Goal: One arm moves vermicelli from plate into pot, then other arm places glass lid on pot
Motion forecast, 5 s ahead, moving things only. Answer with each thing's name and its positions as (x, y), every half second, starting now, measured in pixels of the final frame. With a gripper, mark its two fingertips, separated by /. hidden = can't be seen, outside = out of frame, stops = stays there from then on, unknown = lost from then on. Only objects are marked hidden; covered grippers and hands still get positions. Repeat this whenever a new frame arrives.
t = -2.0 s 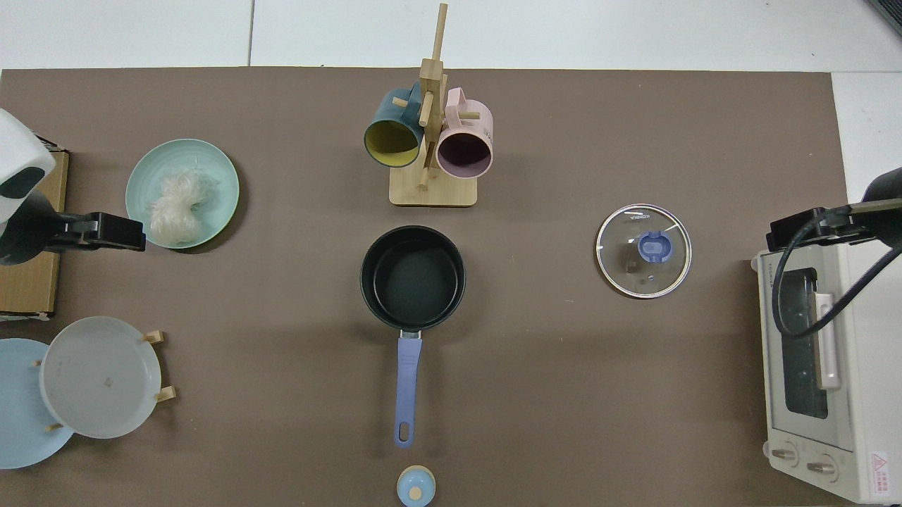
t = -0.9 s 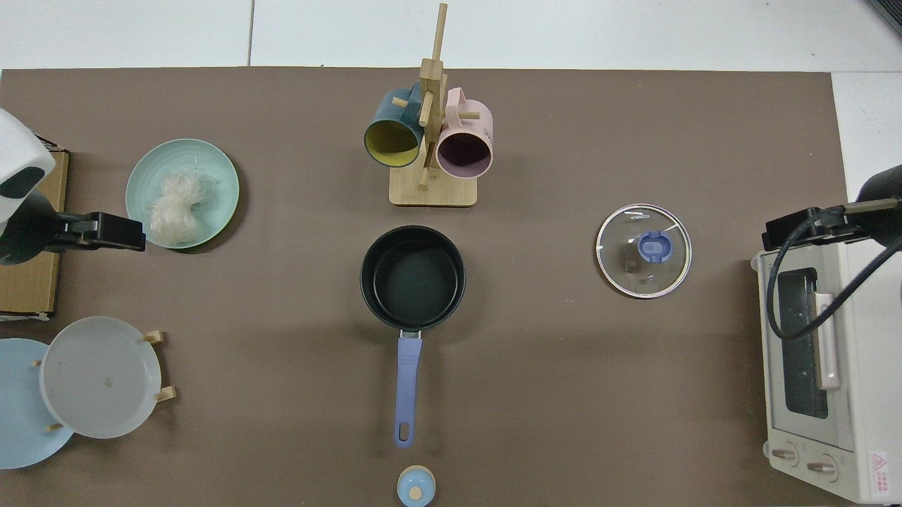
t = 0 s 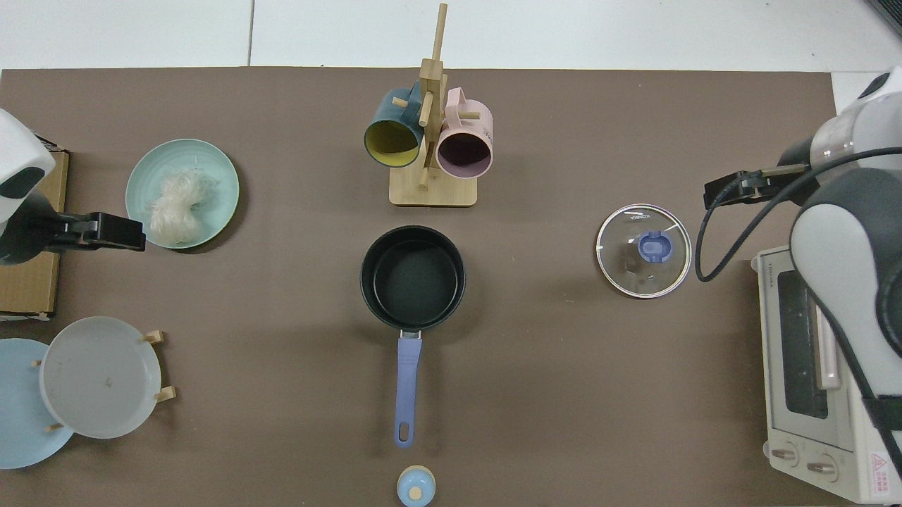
white vermicelli bundle: (176, 207) (176, 207) (176, 207) (176, 207) (176, 207) (176, 207) (176, 207) (186, 207) (213, 215) (233, 226) (326, 271)
glass lid with blue knob: (643, 251) (643, 251) (643, 251) (643, 251) (643, 251) (643, 251) (641, 252) (641, 244) (656, 222) (670, 219) (690, 229)
pale green plate: (182, 193) (182, 193) (182, 193) (182, 193) (182, 193) (182, 193) (182, 193) (189, 193) (211, 196) (211, 196) hidden
robot's left gripper: (140, 243)/(65, 246) (140, 243)/(65, 246) (140, 243)/(65, 246) (141, 243)/(66, 245) (163, 203)/(97, 204) (175, 176)/(121, 176) (200, 204)/(151, 200) (199, 207)/(172, 206) (226, 210)/(199, 210) (253, 207)/(221, 212) (382, 268)/(351, 275)
robot's right gripper: (778, 197)/(713, 203) (725, 208)/(668, 213) (696, 229)/(645, 233) (685, 234)/(634, 240) (678, 240)/(628, 246) (672, 246)/(633, 251) (663, 250)/(638, 253) (657, 244)/(633, 248) (674, 215)/(648, 218) (689, 218)/(660, 220) (723, 235)/(693, 238)

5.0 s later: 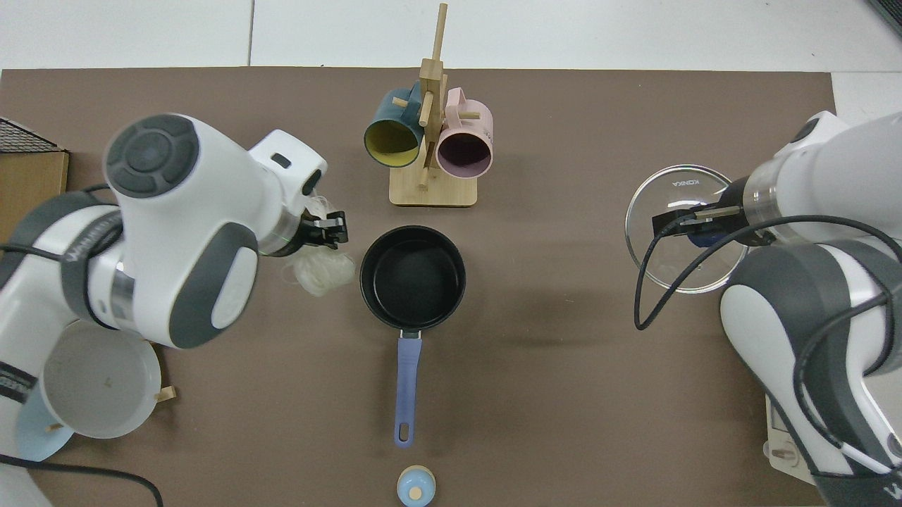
white vermicelli bundle: (320, 268) (405, 310) (419, 313) (423, 306) (421, 295) (420, 292) (420, 292) (420, 292) hidden hidden (420, 292)
glass lid with blue knob: (689, 228) (703, 242) (702, 243) (700, 244) (676, 246) (599, 259) (512, 265) (436, 291) (437, 302) (430, 299) (422, 294)
robot's left gripper: (375, 264)/(344, 270) (415, 283)/(385, 289) (436, 291)/(409, 297) (435, 286)/(397, 293) (386, 241)/(328, 253) (231, 223)/(160, 230) (93, 247)/(20, 244) (85, 254)/(13, 242) (154, 236)/(81, 216) (145, 229)/(71, 215) (145, 227)/(70, 213)
robot's right gripper: (722, 233)/(691, 237) (724, 239)/(693, 243) (723, 240)/(691, 244) (720, 242)/(689, 245) (714, 242)/(683, 246) (619, 255)/(588, 255) (529, 266)/(500, 261) (458, 290)/(429, 285) (456, 303)/(430, 298) (447, 303)/(422, 298) (442, 295)/(417, 290)

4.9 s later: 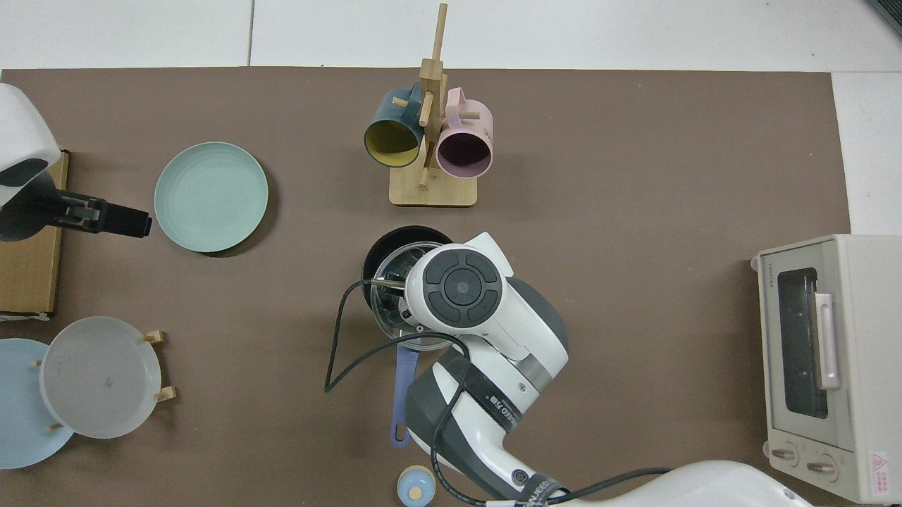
glass lid with blue knob: (423, 296) (420, 289) (417, 285) (412, 281) (405, 277) (411, 276) (412, 277) hidden (413, 277) stops
robot's left gripper: (145, 227)/(70, 213) (155, 227)/(80, 213) (161, 228)/(86, 212) (161, 228)/(86, 212) (162, 228)/(88, 212) (163, 228)/(89, 212) (163, 228)/(90, 212) (164, 228)/(90, 212) (163, 229)/(89, 213) (155, 230)/(81, 215) (171, 252)/(101, 235)
robot's right gripper: (442, 297)/(417, 292) (439, 291)/(415, 285) (443, 289)/(419, 283) (433, 284)/(408, 279) (421, 281)/(397, 276) (431, 277)/(407, 273) (434, 278)/(395, 272) (438, 282)/(378, 277) (497, 248)/(431, 249) (656, 180)/(583, 181) (804, 182)/(727, 188)

